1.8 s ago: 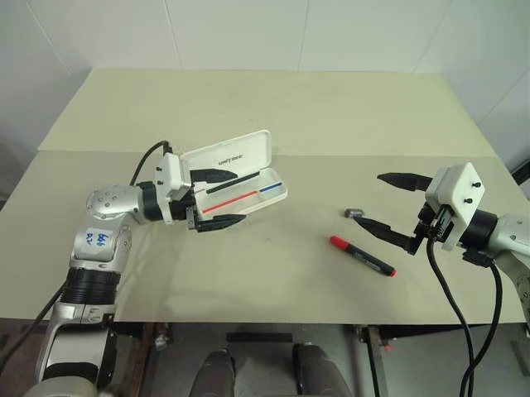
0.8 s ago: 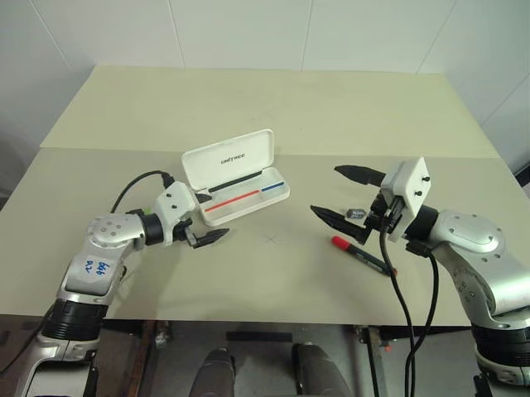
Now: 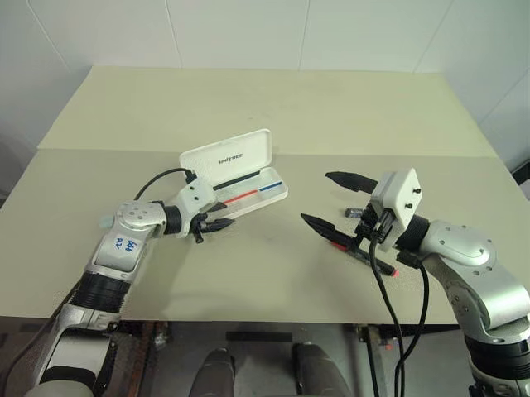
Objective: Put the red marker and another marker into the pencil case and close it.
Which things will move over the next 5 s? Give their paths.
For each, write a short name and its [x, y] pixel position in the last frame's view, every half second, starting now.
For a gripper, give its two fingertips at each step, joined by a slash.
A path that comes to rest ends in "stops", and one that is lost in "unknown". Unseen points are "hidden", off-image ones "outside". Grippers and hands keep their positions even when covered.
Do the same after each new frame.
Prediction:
white pencil case: [234, 178] [236, 178] [243, 181] [256, 198] [265, 211] [271, 215] [275, 218] stops
left gripper: [228, 206]/[235, 220] [231, 209]/[235, 218] [234, 215]/[238, 221] [237, 232]/[240, 239] [240, 245]/[242, 251] [244, 248]/[245, 255] [249, 251]/[249, 259] [249, 240]/[247, 263] [246, 209]/[243, 250] stops
right gripper: [325, 175]/[300, 213] [325, 167]/[299, 207] [325, 164]/[299, 205] [332, 166]/[305, 206] [338, 175]/[314, 218] [342, 189]/[322, 238] [340, 205]/[325, 256] [339, 205]/[324, 254] [363, 213]/[352, 258] [391, 232]/[372, 266] [385, 243]/[368, 267]

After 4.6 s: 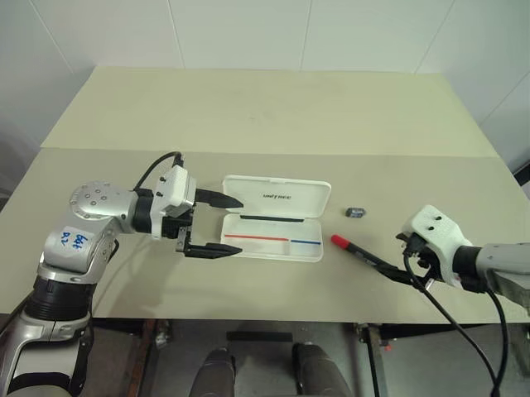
red-capped black marker: [363, 256] [361, 257] [360, 259] [363, 244] [343, 221] [303, 229] [284, 225] [278, 228] [273, 232] stops
left gripper: [243, 206]/[243, 250] [244, 207]/[244, 251] [244, 208]/[245, 252] [242, 210]/[242, 254] [235, 214]/[234, 258] [226, 218]/[224, 261] [226, 218]/[225, 260] [227, 218]/[226, 260] [228, 218]/[228, 260] [214, 216]/[220, 254] [179, 211]/[197, 238]
right gripper: [396, 237]/[374, 267] [382, 244]/[366, 266] [369, 252]/[358, 266] [366, 241]/[359, 251] [345, 217]/[338, 228] [306, 224]/[300, 235] [286, 218]/[281, 229] [280, 215]/[275, 229] [275, 211]/[270, 230] [280, 211]/[277, 228] [293, 194]/[285, 224]

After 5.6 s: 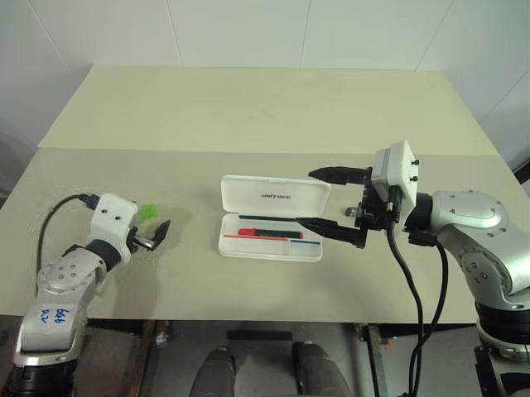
green highlighter: [130, 217] [130, 217] [130, 217] [130, 217] [129, 221] [147, 222] [164, 214] [197, 217] [236, 223] [256, 227] [256, 232]
left gripper: [136, 206]/[171, 220] [110, 197]/[147, 214] [105, 194]/[129, 221] [113, 201]/[128, 228] [115, 219]/[120, 232] [135, 220]/[139, 233] [157, 209]/[159, 224] [192, 211]/[193, 227] [229, 217]/[228, 233] [250, 221]/[248, 237] [248, 225]/[247, 240]
right gripper: [308, 175]/[295, 219] [311, 176]/[296, 219] [312, 175]/[296, 218] [313, 171]/[296, 213] [311, 165]/[293, 208] [311, 168]/[293, 210] [314, 176]/[295, 218] [321, 186]/[303, 227] [332, 194]/[314, 235] [338, 211]/[322, 254] [339, 209]/[321, 253]

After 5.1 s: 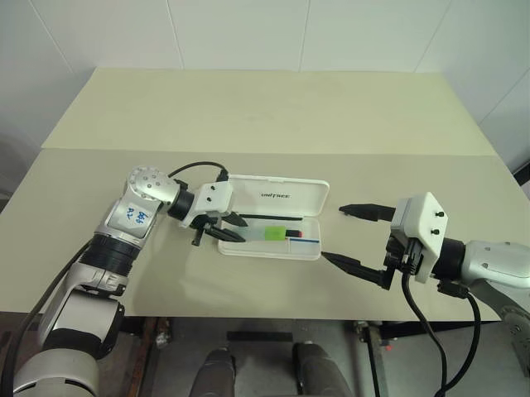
green highlighter: [255, 233] [255, 248] stops
small dark eraser: [354, 213] [354, 213] [354, 213] [354, 213] [354, 213] [354, 213] [354, 213] [354, 213] [355, 213] [348, 217] [316, 229]
left gripper: [248, 226]/[246, 241] [246, 224]/[240, 251] [248, 214]/[240, 249] [249, 203]/[241, 241] [252, 196]/[249, 238] [259, 199]/[267, 240] [256, 199]/[267, 237] [256, 200]/[267, 238] [256, 200]/[266, 238] [256, 198]/[266, 237] [255, 203]/[263, 241]
right gripper: [339, 208]/[321, 252] [338, 204]/[320, 249] [337, 203]/[318, 247] [335, 203]/[316, 246] [355, 201]/[339, 238] [359, 194]/[348, 228] [355, 194]/[348, 225] [352, 197]/[347, 221] [349, 208]/[347, 219] [343, 213]/[342, 222] [312, 224]/[310, 234]

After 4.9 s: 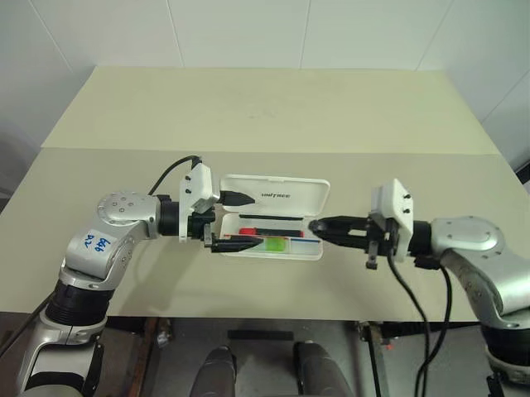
white pencil case: [275, 218] [275, 218] [275, 218] [275, 218] [275, 218] [275, 218] [275, 218] [275, 218] [275, 218] [273, 231] [274, 236]
small dark eraser: [319, 226] [305, 240] [306, 244] [304, 251] stops
left gripper: [255, 202]/[263, 241] [256, 206]/[263, 245] [257, 207]/[263, 246] [256, 208]/[263, 247] [241, 198]/[249, 238] [220, 182]/[230, 219] [204, 170]/[213, 194] [212, 158]/[213, 161] [232, 161]/[233, 165] [234, 195]/[234, 198] [240, 218]/[238, 222]
right gripper: [315, 221]/[312, 232] [301, 235]/[299, 245] [301, 239]/[300, 249] [297, 227]/[290, 262] [320, 220]/[312, 258] [349, 200]/[335, 239] [360, 188]/[341, 227] [349, 178]/[329, 222] [334, 173]/[314, 220] [335, 174]/[315, 218] [336, 172]/[314, 215]

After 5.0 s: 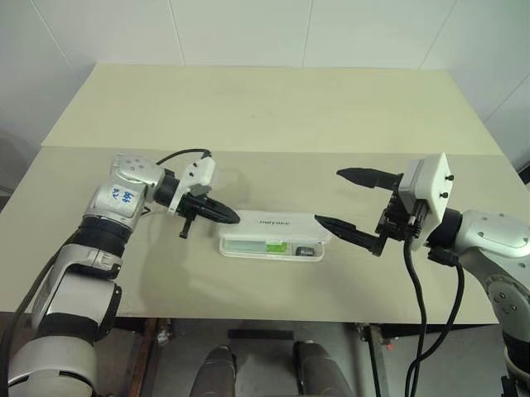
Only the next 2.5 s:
left gripper: [240, 218]/[238, 222] [252, 225]/[249, 228] [265, 237]/[263, 240] [250, 211]/[251, 226] [235, 185]/[240, 212] [225, 164]/[233, 203]
right gripper: [336, 172]/[314, 215] [336, 173]/[313, 216] [338, 171]/[312, 213] [339, 173]/[315, 216] [340, 174]/[318, 218] [339, 180]/[319, 226]

